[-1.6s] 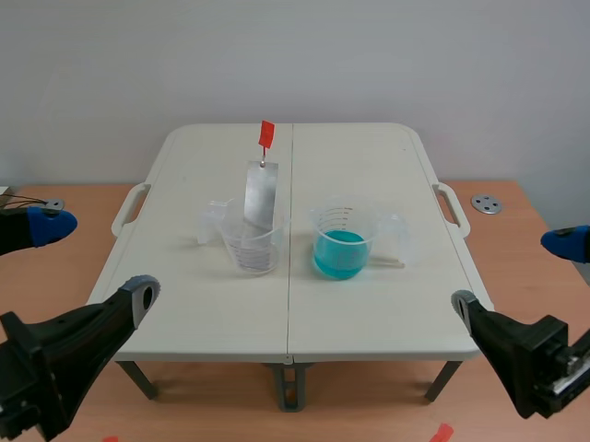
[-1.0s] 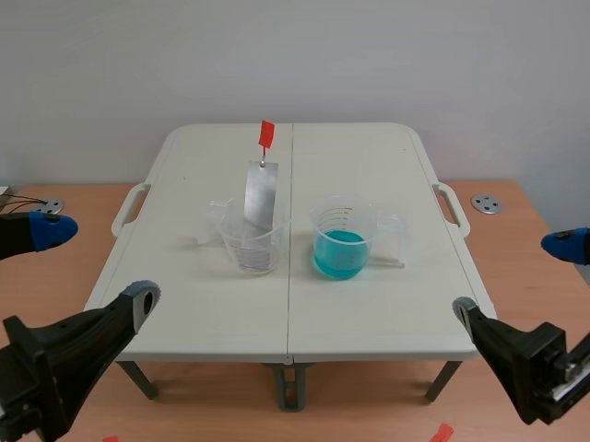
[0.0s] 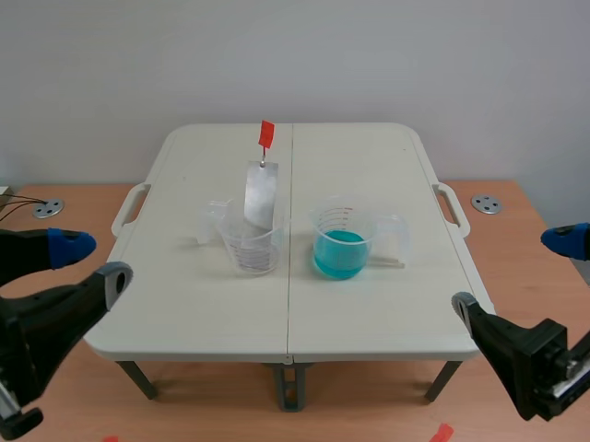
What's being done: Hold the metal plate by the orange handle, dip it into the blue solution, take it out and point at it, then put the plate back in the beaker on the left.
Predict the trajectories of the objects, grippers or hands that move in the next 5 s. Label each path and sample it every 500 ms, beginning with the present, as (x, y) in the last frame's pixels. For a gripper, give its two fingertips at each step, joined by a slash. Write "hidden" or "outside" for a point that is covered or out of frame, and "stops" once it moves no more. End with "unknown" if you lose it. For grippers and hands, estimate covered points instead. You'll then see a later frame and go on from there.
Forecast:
robot's left gripper: (95, 252)/(125, 275) (98, 293)/(98, 293) (41, 422)/(41, 422) outside outside outside outside stops
robot's right gripper: (474, 297)/(557, 242) (469, 266)/(555, 218) (431, 225)/(514, 184) (393, 181)/(468, 151) (344, 167)/(410, 146) (301, 154)/(363, 136) (263, 137)/(323, 123) (235, 146)/(293, 136) (217, 142)/(276, 131) (229, 141)/(268, 133) (235, 136)/(263, 131)

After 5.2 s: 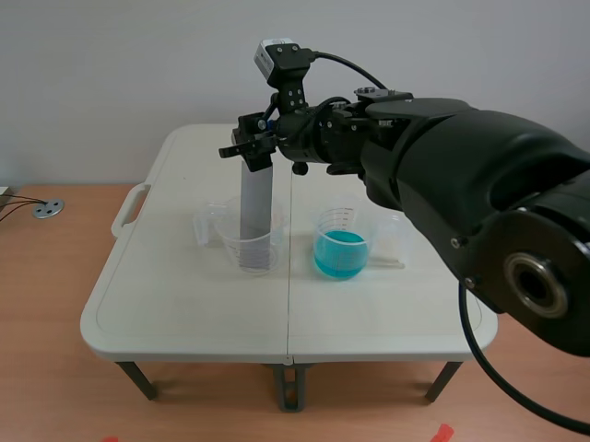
metal plate with orange handle: (256, 207) (252, 198) (248, 188) (245, 177) (240, 165) (247, 137) (268, 105) (316, 102) (352, 113) (365, 124) (364, 129)
robot's left gripper: outside outside outside outside outside outside (56, 412)/(56, 412) (60, 284)/(60, 284) (126, 191)/(126, 191) (226, 195)/(226, 195) (294, 209)/(294, 209)
robot's right gripper: (239, 135)/(260, 131) (249, 132)/(250, 131) (238, 112)/(239, 112) (223, 114)/(224, 113) (234, 96)/(236, 95) (232, 69)/(234, 68) outside (341, 1)/outside (379, 10)/(382, 8) (380, 39)/(382, 38) (380, 39)/(382, 38)

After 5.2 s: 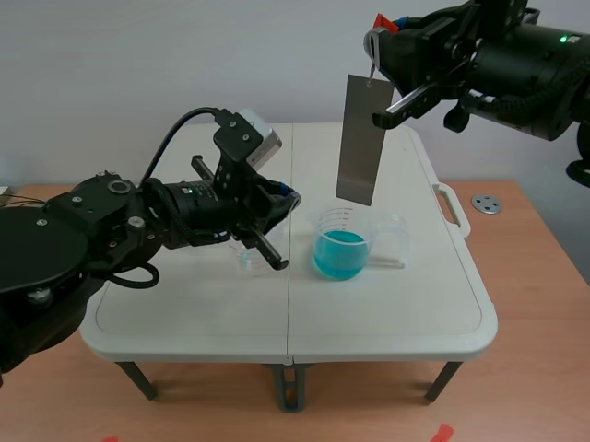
metal plate with orange handle: (363, 129) (363, 129) (363, 129) (363, 129) (363, 131) (362, 146) (358, 177) (353, 206) (350, 213) stops
robot's left gripper: (295, 202)/(295, 202) (291, 199)/(291, 199) (300, 203)/(300, 203) (243, 193)/(243, 193) (36, 246)/(36, 246) outside outside outside outside outside outside
robot's right gripper: (380, 39)/(382, 38) (380, 39)/(382, 38) (380, 39)/(382, 38) (380, 39)/(382, 38) (380, 39)/(382, 38) (379, 66)/(381, 65) (372, 108)/(373, 108) (359, 146)/(360, 145) (359, 150)/(360, 149) (359, 153)/(360, 152) (361, 155)/(362, 154)

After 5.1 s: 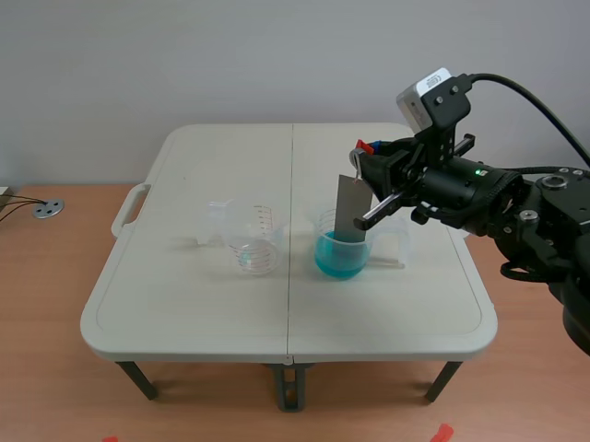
metal plate with orange handle: (352, 214) (352, 213) (353, 212) (353, 212) (354, 211) (354, 211) (353, 211) (353, 196) (351, 158) (355, 116) (354, 110)
robot's left gripper: outside outside outside outside outside outside outside outside outside outside (65, 275)/(65, 275)
robot's right gripper: (362, 155)/(363, 154) (361, 156)/(363, 155) (361, 156)/(363, 155) (362, 160)/(363, 159) (362, 162)/(364, 161) (362, 163)/(364, 162) (362, 162)/(364, 161) (359, 143)/(360, 142) (365, 90)/(366, 89) (374, 31)/(376, 30) (372, 21)/(374, 19)

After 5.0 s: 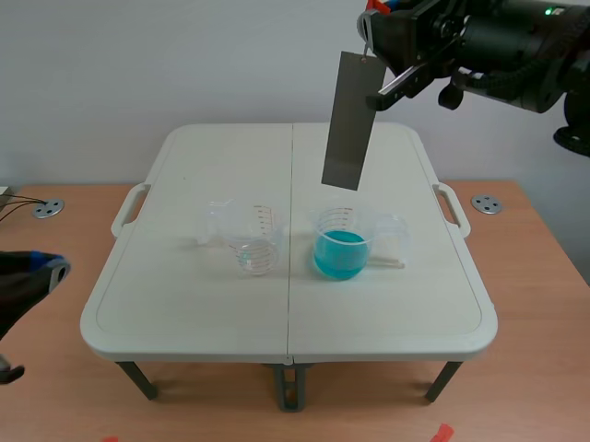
metal plate with orange handle: (354, 110) (358, 110) (357, 111) (357, 111) (357, 111) (357, 111) (357, 111) (348, 119) (287, 87) (267, 113) (253, 128)
robot's left gripper: (65, 275)/(65, 275) (203, 218)/(203, 218) (281, 214)/(281, 214) (299, 189)/(299, 189) (323, 191)/(323, 191) (323, 191)/(323, 191) (236, 171)/(236, 171) (47, 238)/(47, 238) outside outside outside
robot's right gripper: (372, 21)/(374, 19) (372, 23)/(374, 22) (372, 23)/(374, 22) (373, 24)/(375, 23) (373, 25)/(375, 23) (373, 25)/(375, 23) (373, 25)/(375, 23) (355, 33)/(357, 32) outside (263, 37)/(264, 36) (242, 52)/(244, 51)

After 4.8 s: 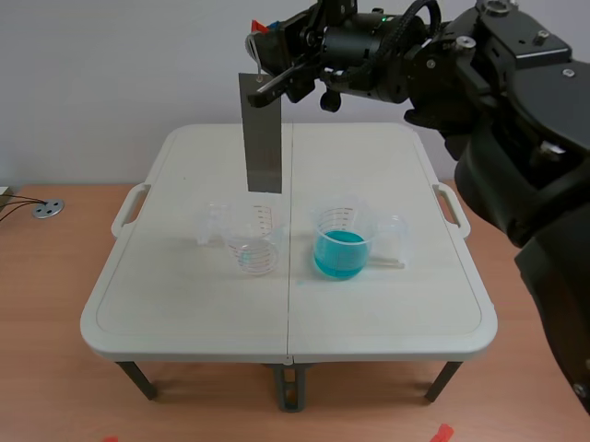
metal plate with orange handle: (262, 122) (241, 135) (240, 142) (249, 175) (242, 205) (246, 213) (249, 214) (253, 210) stops
robot's left gripper: outside outside outside outside outside outside outside outside outside outside (62, 312)/(135, 377)
robot's right gripper: (258, 42)/(260, 41) (235, 56)/(237, 54) (235, 57)/(237, 56) (234, 112)/(236, 111) (234, 152)/(236, 151) (239, 161)/(241, 159) (243, 171)/(252, 164) (259, 177)/(302, 144) (284, 166)/(345, 130) (331, 177)/(406, 138) (373, 217)/(460, 177)

